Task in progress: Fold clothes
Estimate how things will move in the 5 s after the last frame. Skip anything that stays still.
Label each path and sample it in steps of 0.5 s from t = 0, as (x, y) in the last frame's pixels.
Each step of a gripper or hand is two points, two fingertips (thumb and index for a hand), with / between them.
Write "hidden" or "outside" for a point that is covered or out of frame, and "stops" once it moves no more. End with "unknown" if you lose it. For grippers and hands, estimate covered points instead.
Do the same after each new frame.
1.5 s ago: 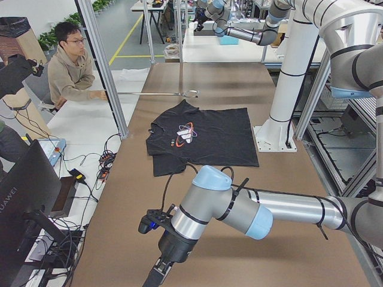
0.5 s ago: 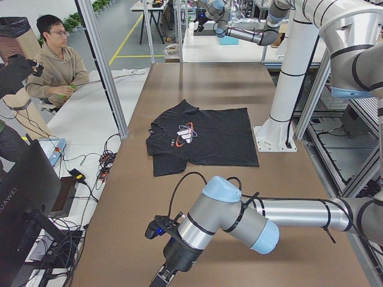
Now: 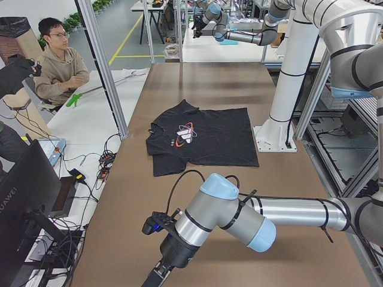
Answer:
left gripper: (138, 286)/(135, 286) (134, 286)/(132, 286) (131, 286)/(128, 285) (128, 286)/(125, 285) (130, 286)/(127, 284) (131, 286)/(128, 283) (132, 286)/(129, 283) (133, 285)/(130, 282) stops
right gripper: (193, 38)/(196, 38) (189, 55)/(192, 54) (185, 72)/(187, 71) (182, 87)/(183, 86) (184, 94)/(185, 93) (184, 96)/(186, 95) (184, 98)/(186, 97) (184, 100)/(186, 99) (184, 100)/(185, 99) (184, 99)/(185, 99) (185, 104)/(186, 104)

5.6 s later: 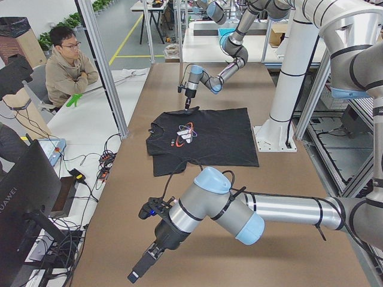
left gripper: (132, 282)/(129, 279) (133, 282)/(129, 279) (133, 281)/(130, 278) (134, 281)/(130, 278) (139, 239)/(135, 237) (144, 194)/(141, 191) (147, 172)/(144, 170) (149, 174)/(146, 171) (151, 175)/(148, 172) stops

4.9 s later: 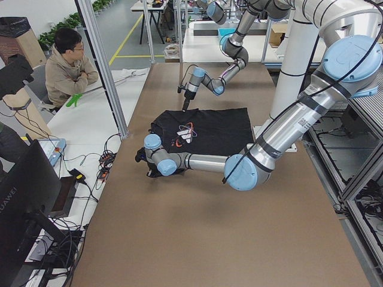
left gripper: (150, 177)/(147, 175) (150, 177)/(148, 175) (150, 177)/(148, 175) (152, 177)/(150, 175) (158, 176)/(156, 175) (166, 169)/(164, 168) (174, 162)/(172, 161) (181, 155)/(179, 154) (182, 145)/(180, 144) (181, 139)/(179, 138) (178, 138)/(176, 136)
right gripper: (183, 112)/(184, 112) (184, 111)/(186, 111) (185, 110)/(188, 110) (186, 109)/(189, 109) stops
hand on the left: (83, 74)/(86, 76) (76, 68)/(77, 66) (69, 62)/(68, 57) (64, 58)/(62, 51) (64, 58)/(61, 52) (63, 58)/(60, 53) stops

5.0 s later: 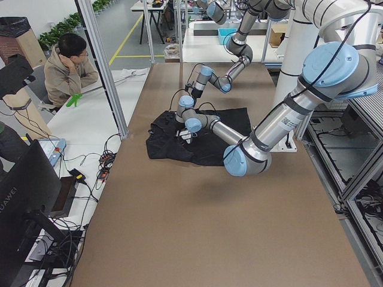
left gripper: (178, 138)/(176, 136) (176, 141)/(174, 139) (180, 145)/(177, 141) (193, 146)/(190, 143) (202, 147)/(200, 143) (210, 147)/(207, 144) (218, 147)/(215, 144) (219, 147)/(216, 144) (219, 148)/(216, 145) (228, 152)/(225, 149) (241, 158)/(239, 155)
right gripper: (189, 108)/(192, 109) (190, 109)/(193, 109) (192, 108)/(195, 109) (197, 105)/(200, 107) (209, 105)/(211, 106) (224, 105)/(227, 106) (239, 105)/(242, 106) (243, 105)/(245, 106) stops
hand on the left: (63, 60)/(59, 55) (63, 60)/(59, 55) (63, 60)/(59, 55) (63, 60)/(59, 55) (68, 61)/(66, 58) (76, 63)/(77, 63) (84, 65)/(88, 67) (85, 68)/(89, 71) (84, 72)/(87, 75) stops

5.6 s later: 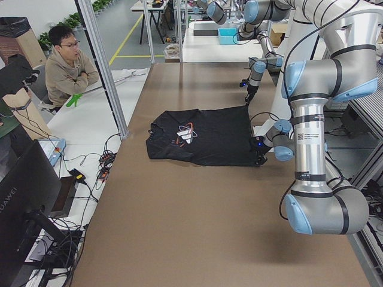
black printed T-shirt: (203, 136) (203, 136) (203, 136) (203, 136) (203, 135) (202, 135) (198, 135) (192, 135) (186, 134) (182, 134) (180, 134)
left gripper: (258, 166)/(256, 163) (259, 167)/(257, 164) (259, 167)/(258, 165) (260, 165)/(259, 164) (260, 159)/(259, 158) (260, 153)/(259, 152) (243, 147)/(242, 145) (221, 140)/(219, 139) (202, 138)/(200, 137) (189, 138)/(187, 137) (179, 138)/(177, 137)
right gripper: (246, 105)/(247, 105) (246, 106)/(247, 106) (246, 106)/(247, 106) (246, 106)/(247, 106) (246, 105)/(247, 105) (245, 104)/(247, 104) (234, 100)/(235, 100) (219, 94)/(221, 94) (205, 87)/(207, 87) (195, 86)/(196, 86) (186, 88)/(188, 88)

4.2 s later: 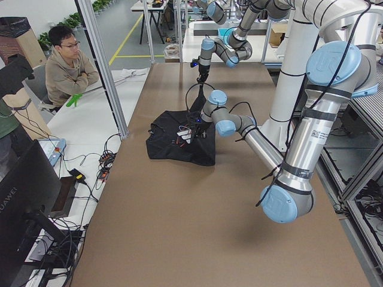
black printed T-shirt: (184, 133) (182, 134) (180, 134) (178, 134) (176, 135) (174, 136) (174, 138) (173, 140) stops
left gripper: (195, 138)/(193, 136) (186, 138)/(184, 137) (176, 139)/(174, 137) (167, 143)/(166, 142) (159, 150)/(158, 149) (153, 156)/(151, 155) stops
right gripper: (200, 84)/(202, 84) (192, 86)/(193, 86) (183, 88)/(185, 88) (177, 91)/(179, 91) (173, 95)/(175, 95) (171, 98)/(173, 98) (171, 100)/(173, 101) (171, 102)/(174, 104) (172, 104)/(175, 106) (173, 107)/(177, 108) (175, 109)/(179, 110)

